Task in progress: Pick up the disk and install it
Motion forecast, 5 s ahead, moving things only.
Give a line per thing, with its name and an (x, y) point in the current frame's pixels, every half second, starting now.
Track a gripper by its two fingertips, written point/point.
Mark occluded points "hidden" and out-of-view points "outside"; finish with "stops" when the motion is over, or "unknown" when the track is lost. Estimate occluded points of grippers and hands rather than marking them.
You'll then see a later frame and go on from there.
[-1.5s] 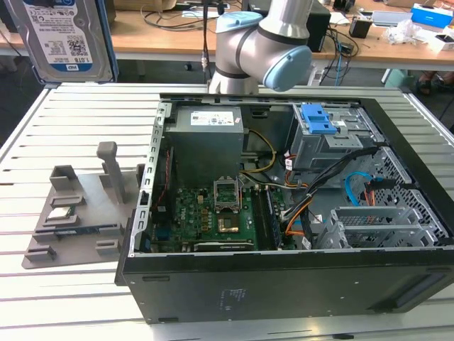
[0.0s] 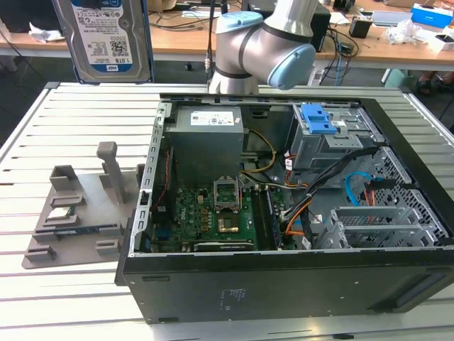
hard disk in blue caddy: (101, 26) (111, 26) (121, 26) (131, 26) (139, 26) (147, 26) (155, 26) (164, 26) (175, 26) (187, 27) (198, 27)
black Robotiq gripper: (90, 7)/(97, 2) (101, 7)/(107, 2) (111, 8)/(118, 3) (122, 8)/(128, 3) (131, 8)/(136, 3) (139, 9)/(144, 3) (148, 9)/(152, 3) (157, 9)/(161, 4) (169, 10)/(172, 4) (181, 10)/(184, 4) (193, 10)/(195, 5)

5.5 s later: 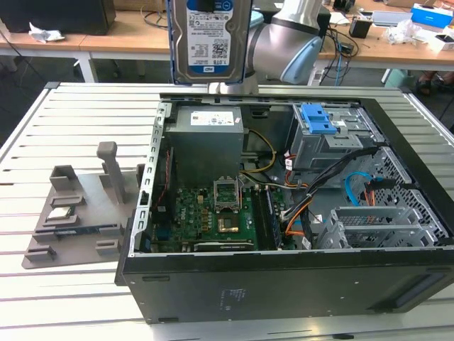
hard disk in blue caddy: (209, 27) (223, 27) (234, 28) (244, 28) (254, 28) (270, 28) (283, 28) (284, 30) (286, 32) (287, 34) (288, 36)
black Robotiq gripper: (205, 11)/(206, 5) (220, 11)/(221, 6) (232, 12)/(231, 6) (242, 12)/(241, 7) (253, 13)/(251, 7) (269, 14)/(267, 8) (283, 14)/(280, 9) (284, 16)/(281, 10) (286, 18)/(283, 12) (288, 21)/(284, 14) (289, 23)/(285, 16)

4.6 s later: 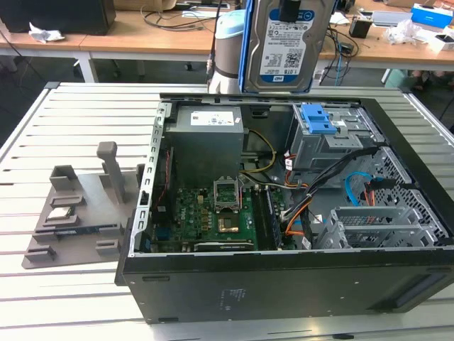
hard disk in blue caddy: (287, 35) (288, 37) (289, 38) (289, 40) (290, 42) (291, 43) (292, 45) (293, 47) (294, 50) (295, 52) (296, 55)
black Robotiq gripper: (288, 21)/(284, 15) (289, 23)/(285, 17) (289, 25)/(286, 18) (290, 27)/(287, 20) (291, 29)/(287, 22) (291, 30)/(288, 23) (292, 32)/(288, 25) (293, 35)/(290, 27) (294, 37)/(291, 30) (296, 40)/(292, 32) (297, 42)/(292, 35)

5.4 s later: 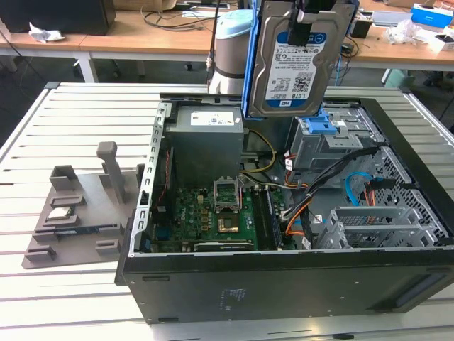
hard disk in blue caddy: (297, 57) (298, 58) (299, 61) (301, 64) (302, 67) (303, 70) (305, 73) (307, 77) (309, 82) (311, 87) (313, 91)
black Robotiq gripper: (297, 45)/(293, 37) (298, 47)/(294, 39) (299, 49)/(295, 41) (300, 53)/(296, 44) (302, 56)/(297, 47) (303, 59)/(298, 50) (305, 62)/(300, 54) (307, 67)/(302, 58) (309, 72)/(304, 63) (311, 77)/(306, 67) (313, 83)/(308, 72)

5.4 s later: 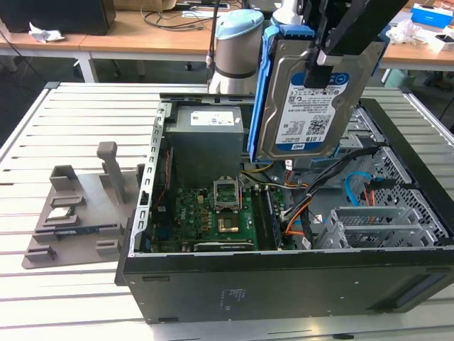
hard disk in blue caddy: (315, 95) (317, 99) (320, 105) (323, 111) (326, 118) (330, 127) (334, 135) (339, 145) (344, 156) (348, 164) (353, 173)
black Robotiq gripper: (315, 87)/(309, 76) (317, 91)/(311, 80) (320, 97)/(314, 86) (323, 104)/(316, 92) (326, 113)/(320, 101) (330, 123)/(324, 110) (335, 131)/(328, 119) (340, 143)/(333, 129) (346, 154)/(338, 141) (350, 163)/(342, 149) (355, 173)/(346, 159)

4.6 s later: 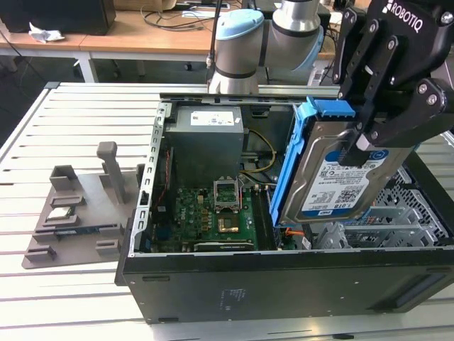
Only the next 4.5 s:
hard disk in blue caddy: (349, 166) (353, 175) (358, 182) (363, 185) (370, 187) (384, 187) (395, 187) (406, 187) (418, 187) (427, 187)
black Robotiq gripper: (351, 165)/(343, 151) (356, 175)/(347, 161) (360, 183)/(352, 168) (365, 187)/(356, 172) (372, 190)/(362, 174) (385, 190)/(375, 174) (397, 190)/(386, 174) (410, 190)/(397, 174) (422, 190)/(409, 174) (432, 190)/(418, 174)

